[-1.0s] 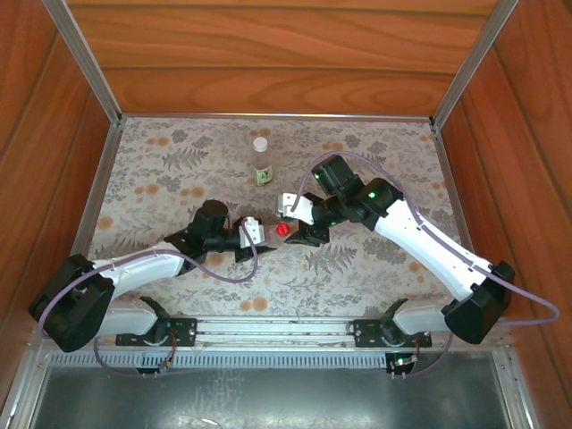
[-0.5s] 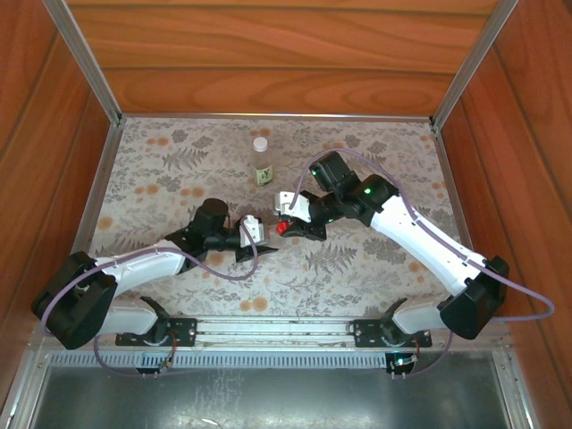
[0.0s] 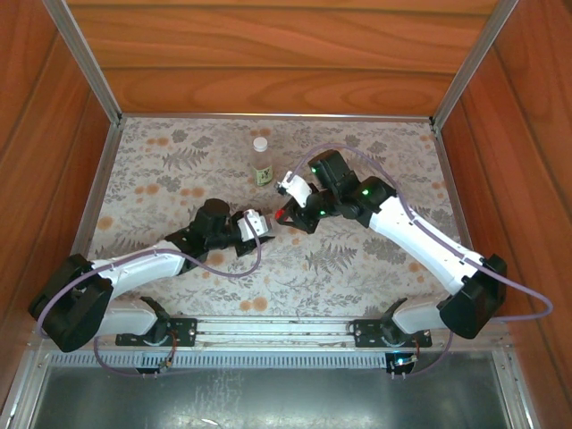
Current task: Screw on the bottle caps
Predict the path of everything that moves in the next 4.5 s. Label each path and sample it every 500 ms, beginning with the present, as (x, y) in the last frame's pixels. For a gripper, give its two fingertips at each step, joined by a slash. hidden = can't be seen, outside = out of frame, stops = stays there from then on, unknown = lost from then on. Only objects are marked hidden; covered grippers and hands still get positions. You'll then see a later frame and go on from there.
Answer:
clear bottle with red cap: (272, 229) (272, 229) (274, 228) (295, 199) (311, 178) stops
robot's left gripper: (270, 222)/(274, 236) (272, 228)/(275, 243) (274, 222)/(277, 244) (255, 207)/(270, 237) (249, 206)/(267, 232) (249, 207)/(268, 232) (227, 190)/(251, 211) (176, 174)/(208, 183) (150, 183)/(183, 185) (147, 189)/(179, 187)
robot's right gripper: (278, 222)/(282, 215) (269, 224)/(281, 208) (267, 215)/(272, 208) (290, 177)/(297, 171) (309, 149)/(317, 146) (302, 151)/(322, 143) (318, 154)/(347, 144) (351, 192)/(382, 189) (365, 194)/(394, 195) (367, 186)/(397, 188)

